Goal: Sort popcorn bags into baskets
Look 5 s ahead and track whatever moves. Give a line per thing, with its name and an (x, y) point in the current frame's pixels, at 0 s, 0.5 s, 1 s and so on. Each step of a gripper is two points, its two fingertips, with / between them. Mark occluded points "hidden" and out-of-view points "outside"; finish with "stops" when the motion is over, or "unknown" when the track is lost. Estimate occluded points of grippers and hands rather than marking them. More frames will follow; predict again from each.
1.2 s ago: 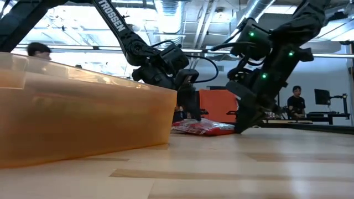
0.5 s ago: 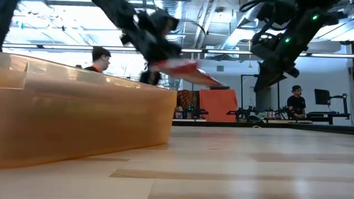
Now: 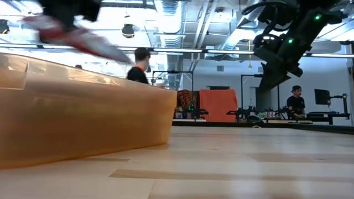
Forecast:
robot's left gripper: (74, 31)/(74, 30) (25, 65)/(25, 65) (23, 76)/(24, 61) (28, 59)/(32, 36) outside outside outside (77, 20)/(67, 3) (85, 40)/(74, 23) (83, 48)/(73, 30) (82, 48)/(73, 30)
robot's right gripper: (260, 93)/(261, 93) (259, 95)/(260, 95) (259, 95)/(260, 95) (244, 79)/(246, 80) (248, 6)/(248, 7) outside outside (285, 8)/(283, 11) (283, 33)/(281, 36) (284, 26)/(282, 29) (283, 42)/(281, 45)

